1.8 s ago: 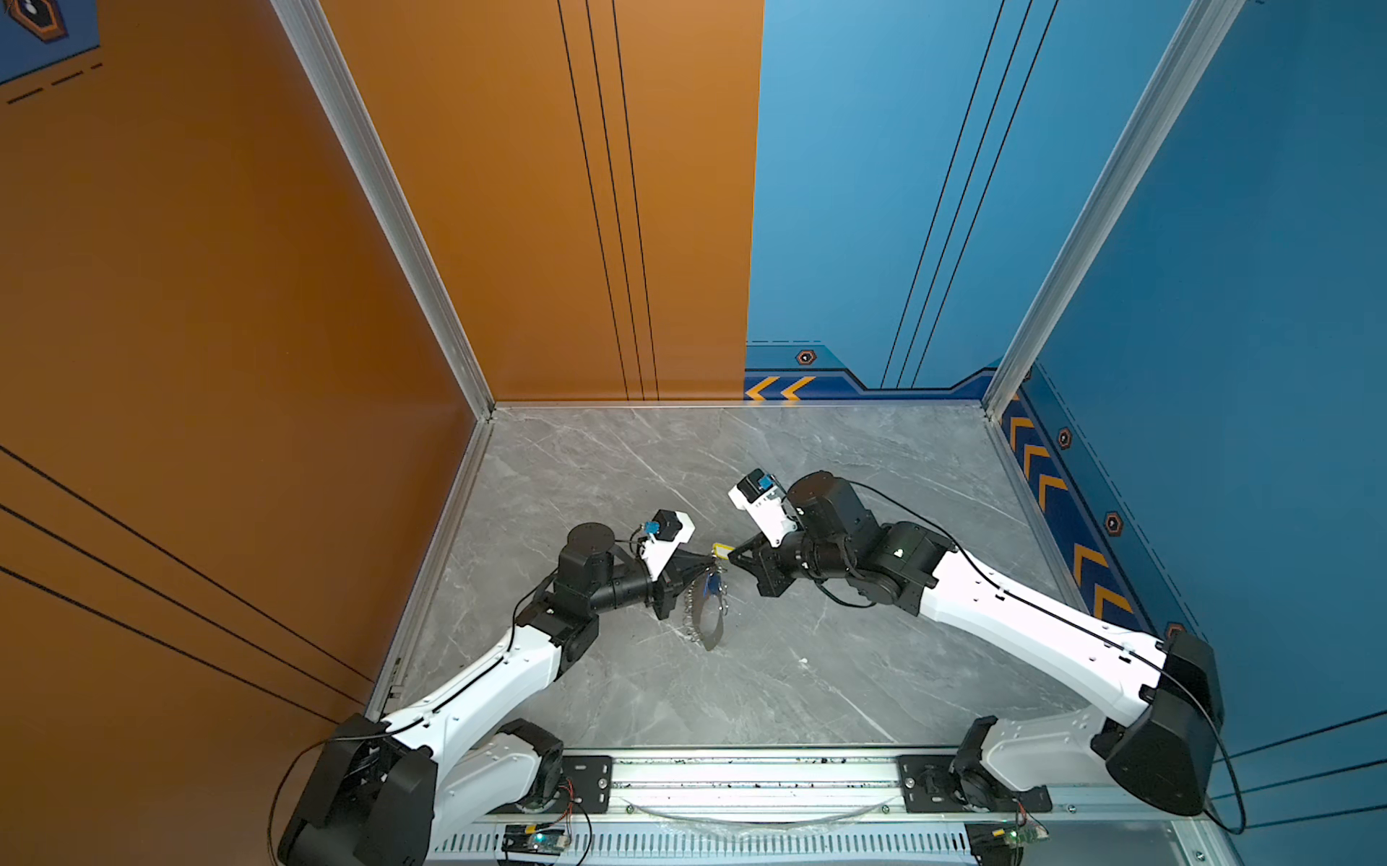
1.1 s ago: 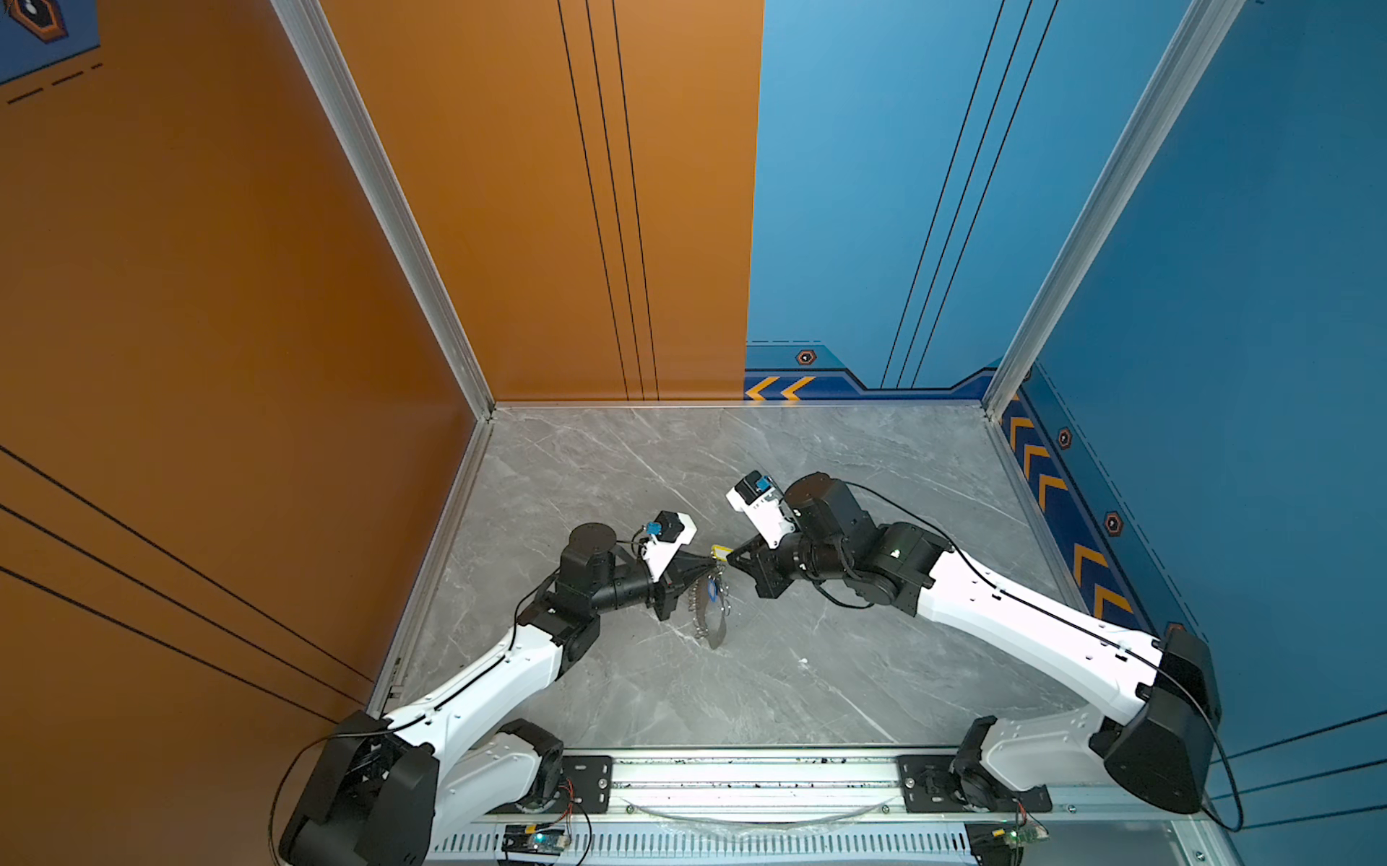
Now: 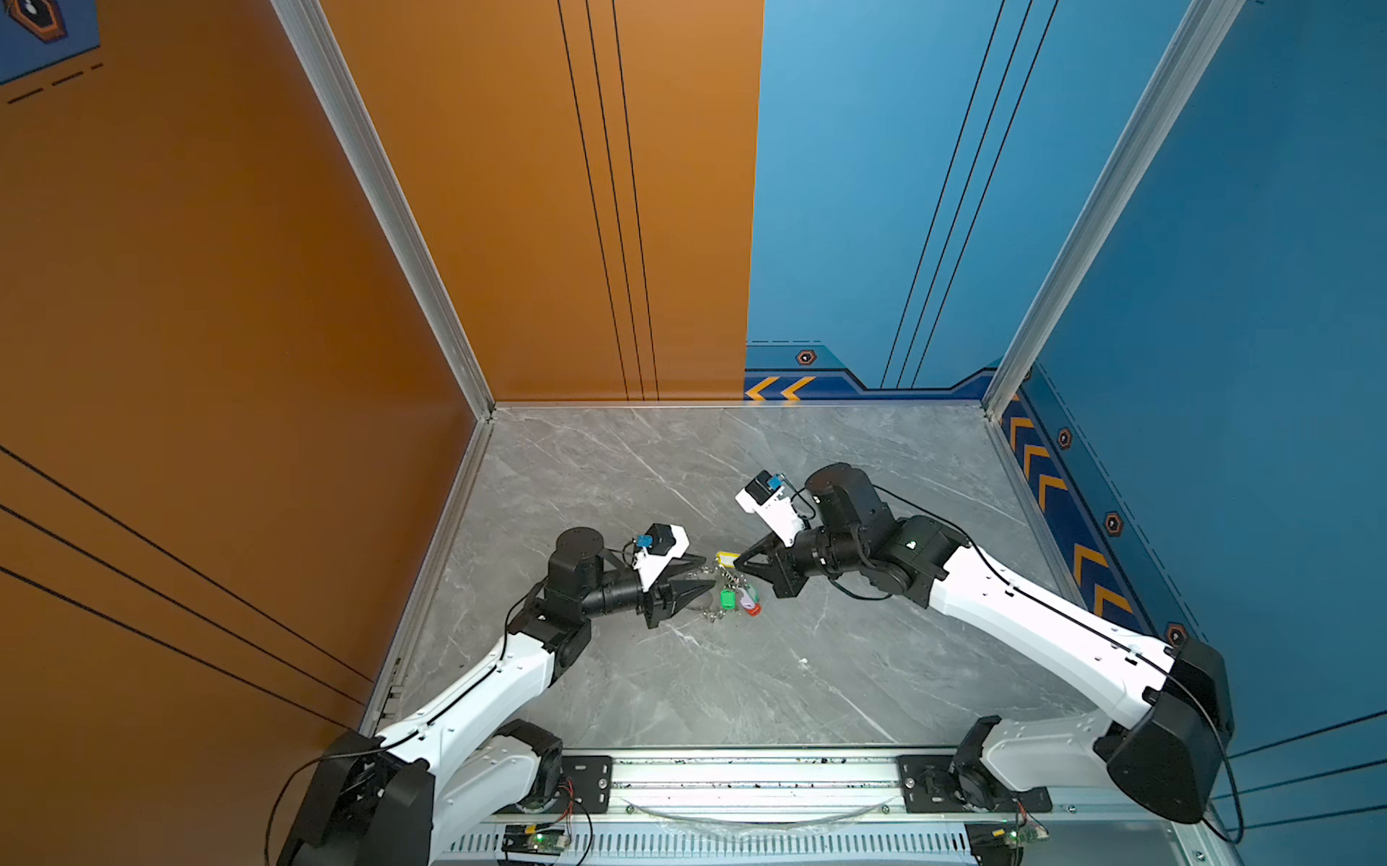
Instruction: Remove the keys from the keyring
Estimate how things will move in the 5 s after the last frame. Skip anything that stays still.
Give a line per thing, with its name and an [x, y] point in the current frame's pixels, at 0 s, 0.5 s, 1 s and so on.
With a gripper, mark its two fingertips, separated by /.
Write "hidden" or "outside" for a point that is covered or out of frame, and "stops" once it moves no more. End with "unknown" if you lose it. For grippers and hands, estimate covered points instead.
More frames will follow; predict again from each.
robot's right gripper: [737, 564]/[738, 563] [736, 569]/[736, 568] [734, 571]/[735, 570] [745, 560]/[745, 559] [747, 564]/[747, 564] [742, 581]/[743, 581] [753, 567]/[753, 567] [747, 575]/[747, 575] [735, 578]/[736, 577] [729, 586]/[730, 585] [728, 599]/[730, 597]

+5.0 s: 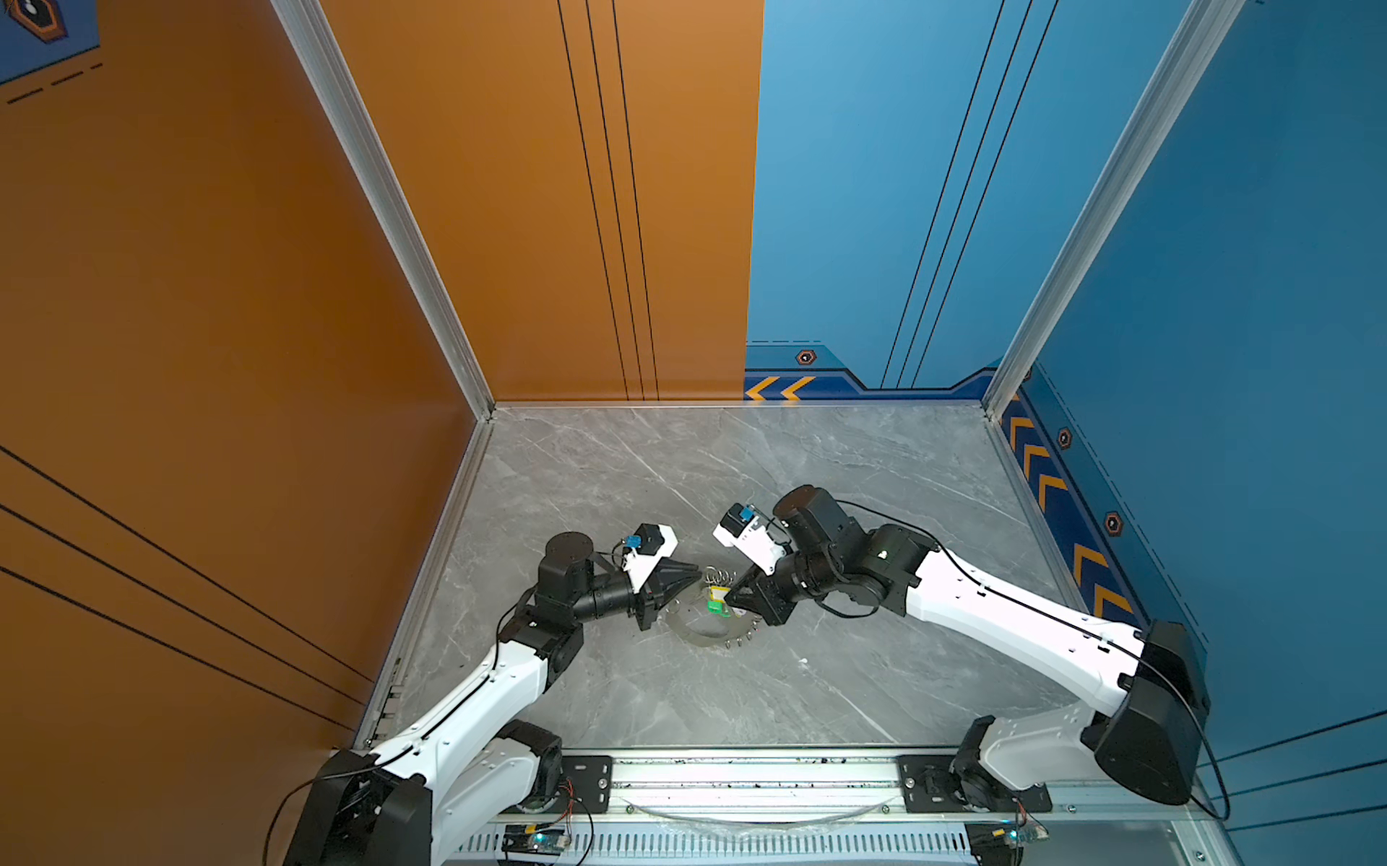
robot's right gripper: [727, 601]/[730, 597] [729, 594]/[738, 584] [708, 572]/[714, 569] [701, 566]/[707, 565] [693, 567]/[699, 566] [691, 569]/[698, 568] [684, 562]/[689, 562] [690, 559]/[690, 560] [696, 561]/[696, 560] [713, 565]/[714, 565] [728, 586]/[729, 585]

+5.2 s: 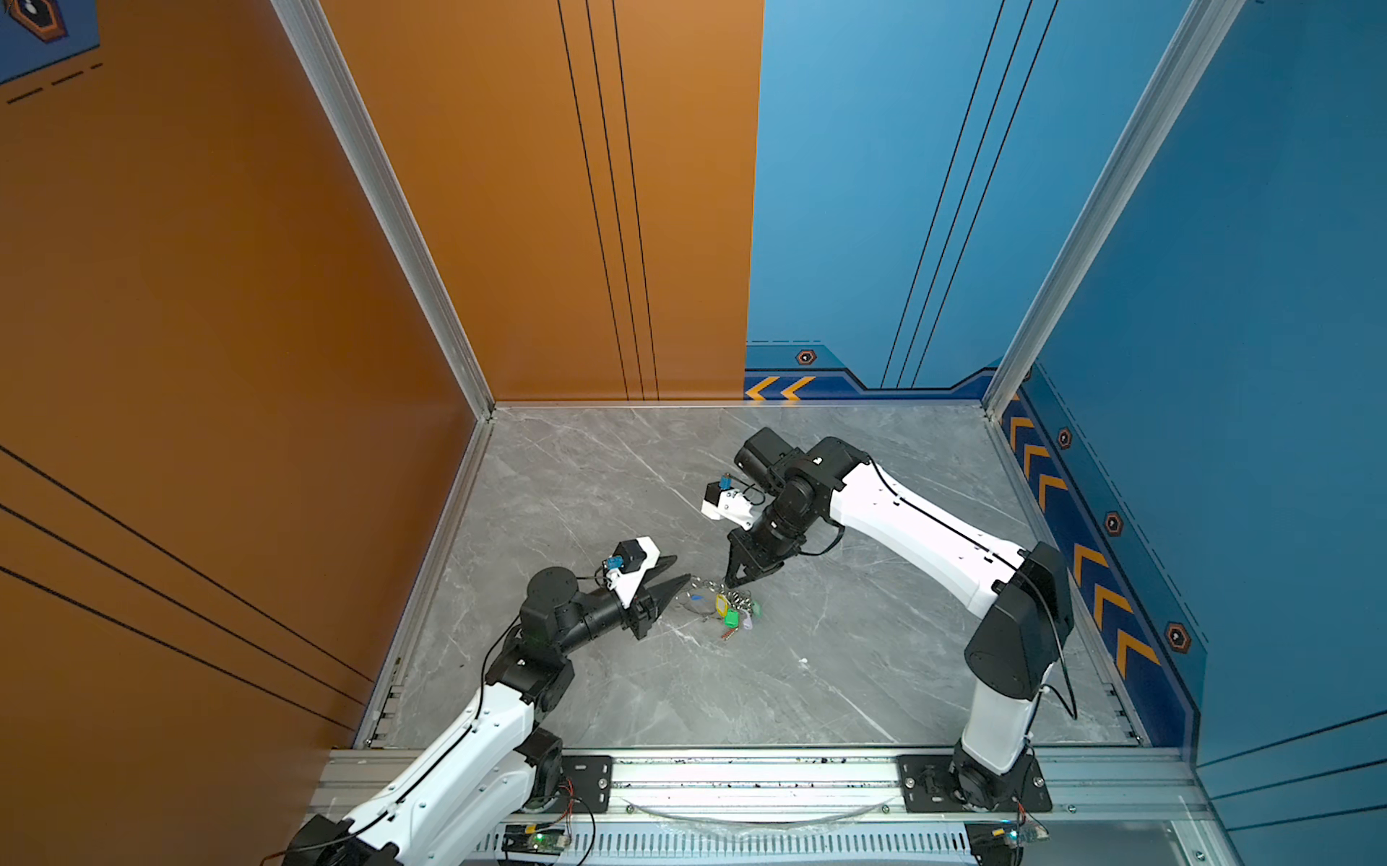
large metal keyring with colored key tags: [722, 602] [725, 605] [729, 609] [729, 614] [728, 620] [729, 625] [730, 630] [732, 628] [732, 628] [720, 623] [717, 620]
robot's left gripper: [676, 559]/[688, 576] [688, 567]/[699, 586] [709, 569]/[716, 589] [716, 567]/[720, 586] [707, 557]/[711, 575] [717, 566]/[718, 579] [729, 582]/[729, 591] [731, 583]/[730, 591] [732, 584]/[731, 591] [724, 578]/[724, 584] [721, 576]/[721, 581]

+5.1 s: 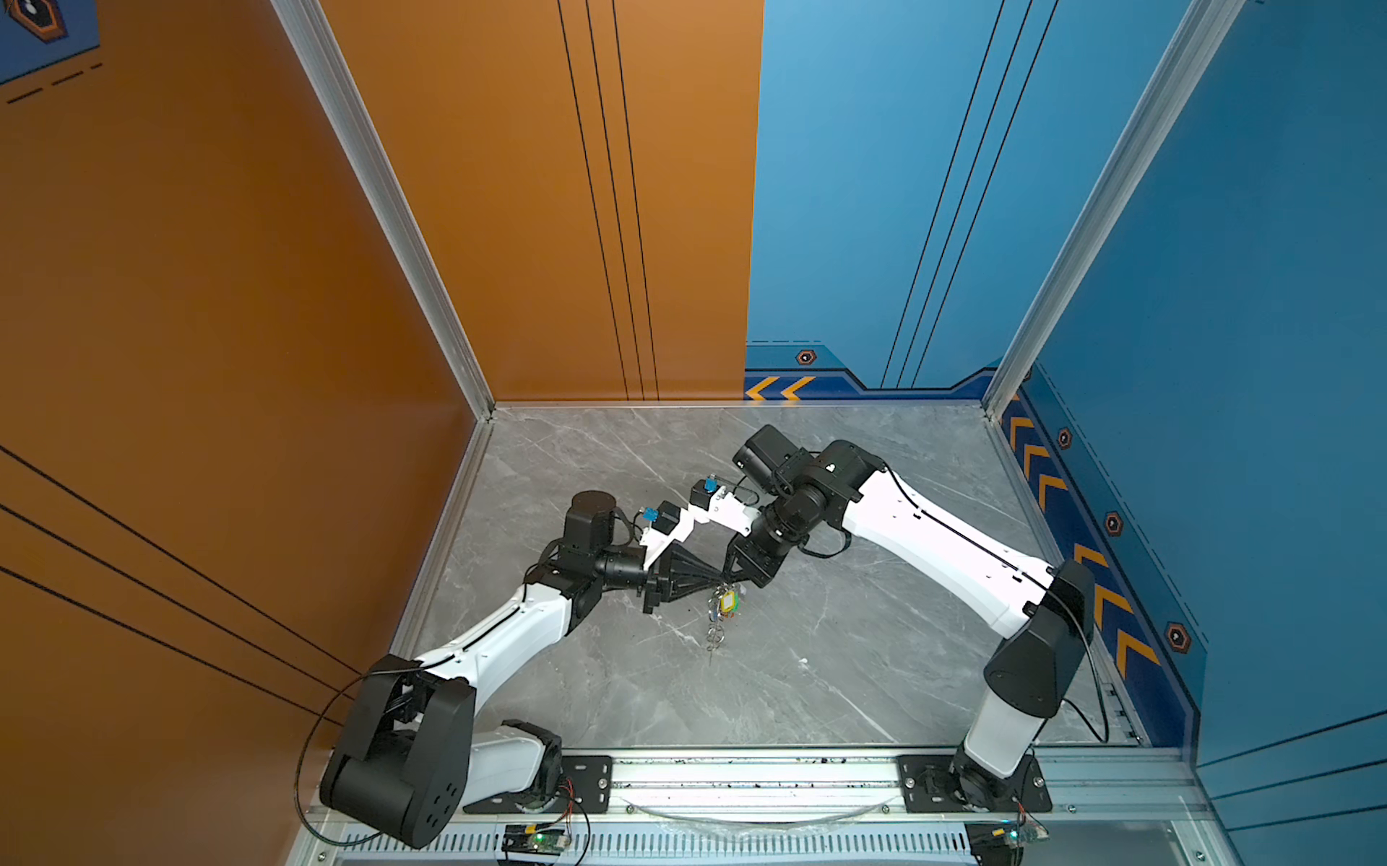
large metal keyring with colored key tags: [717, 619] [722, 619] [717, 619] [709, 617] [711, 614] [714, 612] [716, 608] [717, 604] [711, 598] stops
robot's left gripper: [721, 577]/[721, 581] [720, 579]/[720, 580] [718, 576]/[718, 577] [720, 573]/[720, 580] [718, 577]/[718, 577] [717, 576]/[717, 577] [716, 576]/[716, 576] [712, 560]/[712, 560] stops
robot's right gripper: [725, 580]/[726, 579] [725, 580]/[726, 580] [723, 576]/[724, 575] [716, 570]/[717, 569] [718, 568]/[718, 568] [716, 569]/[722, 559] [718, 534]/[727, 522] [732, 567]/[740, 555] [724, 565]/[731, 553] [715, 565]/[719, 557] [719, 559]/[719, 558]

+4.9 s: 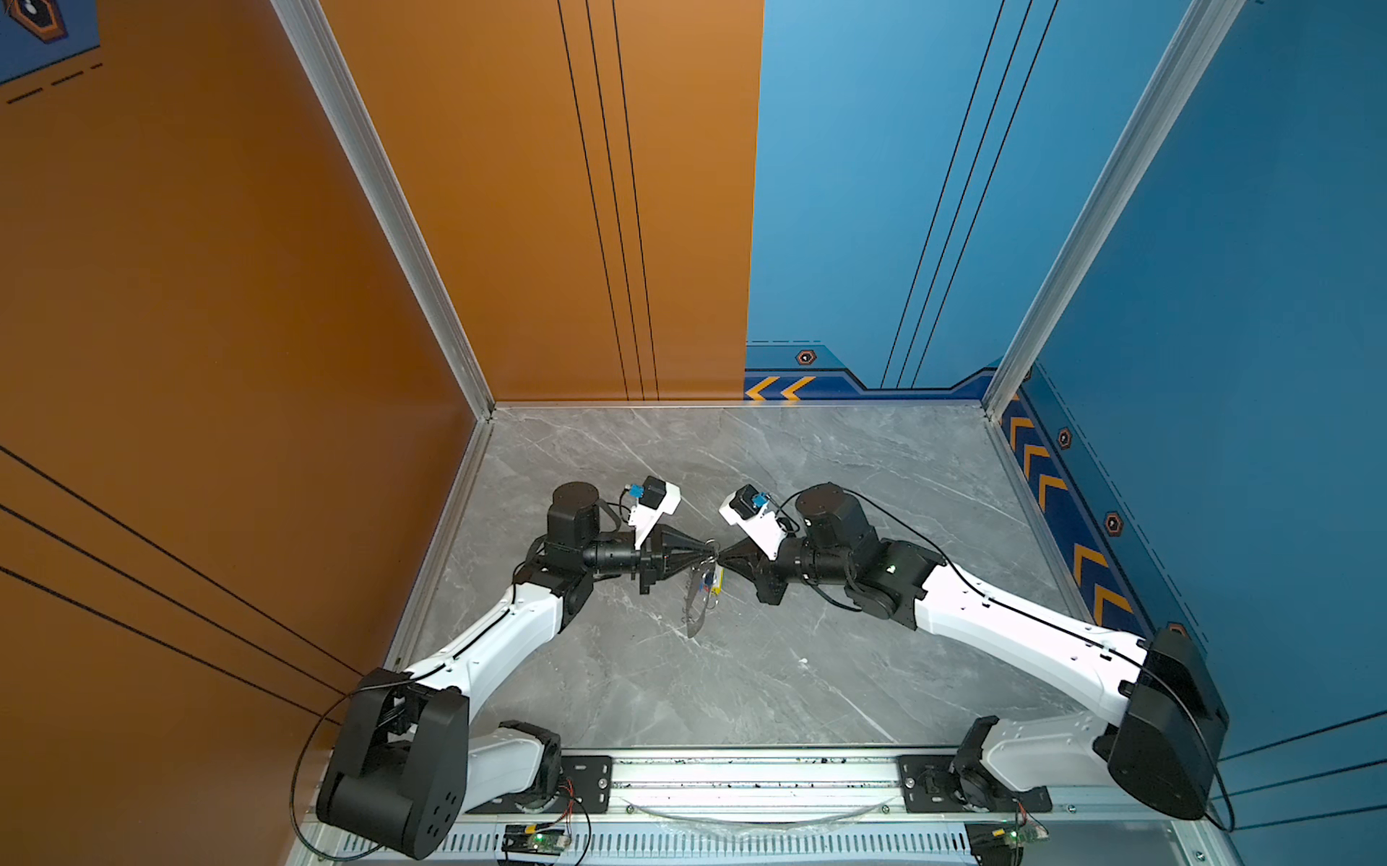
large metal keyring with colored key tags: [700, 595] [704, 591] [712, 592] [714, 587] [719, 584] [717, 576] stops
robot's left gripper: [713, 552]/[713, 552] [713, 551]/[713, 551] [714, 550]/[714, 550] [716, 550]/[716, 551] [717, 549]/[717, 550] [714, 528]/[714, 528] stops
robot's right gripper: [718, 560]/[719, 559] [722, 555]/[722, 554] [729, 544]/[729, 544] [732, 544]/[733, 544] [732, 545]/[733, 544] [728, 551]/[728, 550] [726, 546]/[728, 542] [725, 540]/[733, 530] [716, 536]/[724, 525] stops

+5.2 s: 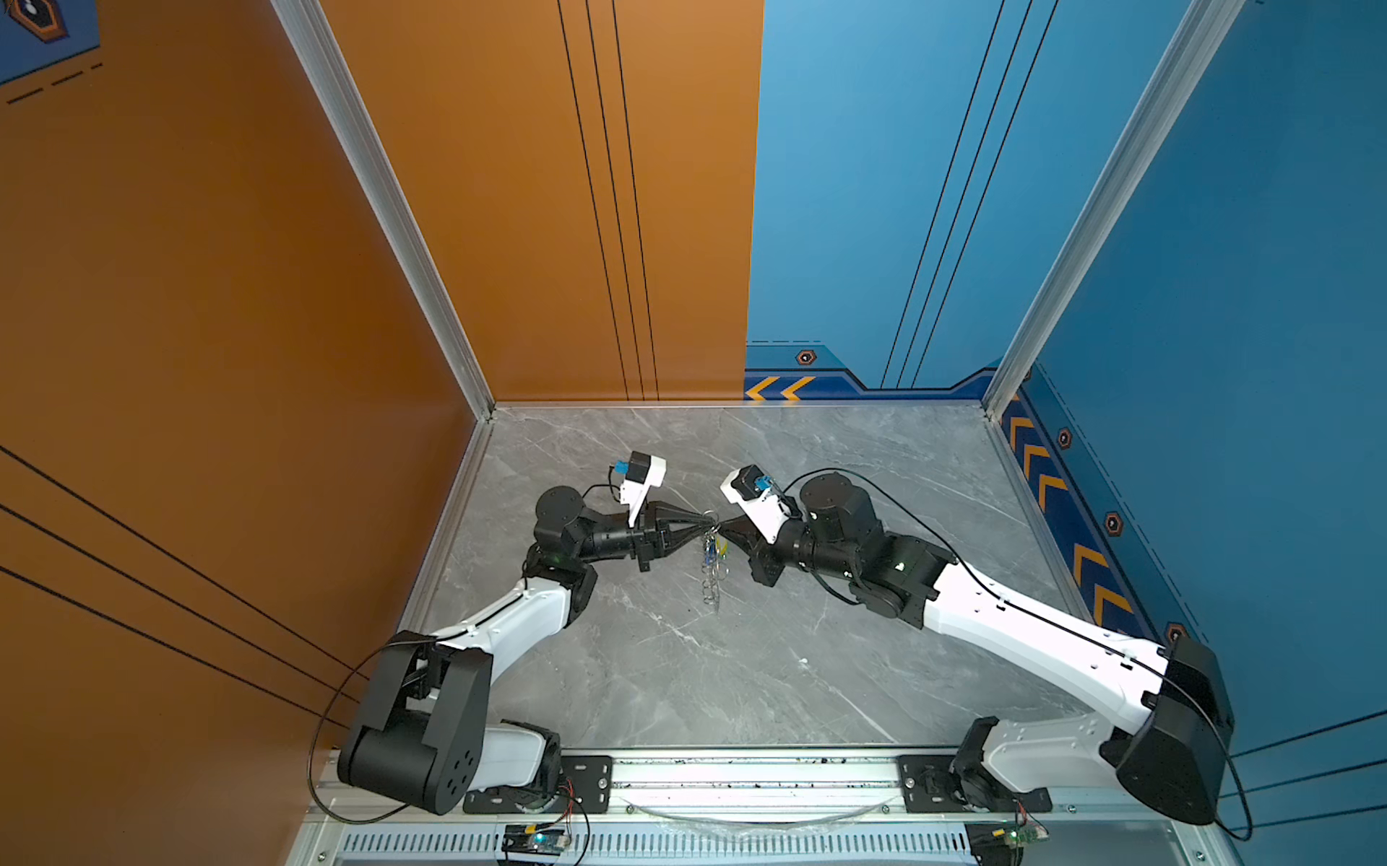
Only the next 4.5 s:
robot's left gripper: [711, 523]/[711, 523] [711, 522]/[711, 523] [712, 523]/[712, 524] [712, 527]/[712, 527] [712, 528]/[712, 528] [713, 531]/[713, 531] [716, 534]/[716, 534] [724, 533]/[724, 533] [733, 540]/[733, 541] [734, 542]/[734, 542]
robot's right gripper: [719, 529]/[720, 528] [727, 523]/[727, 523] [730, 520]/[730, 520] [748, 503]/[749, 502] [734, 525]/[742, 512] [722, 532]/[729, 520] [728, 526]/[728, 526] [733, 520]/[733, 520] stops

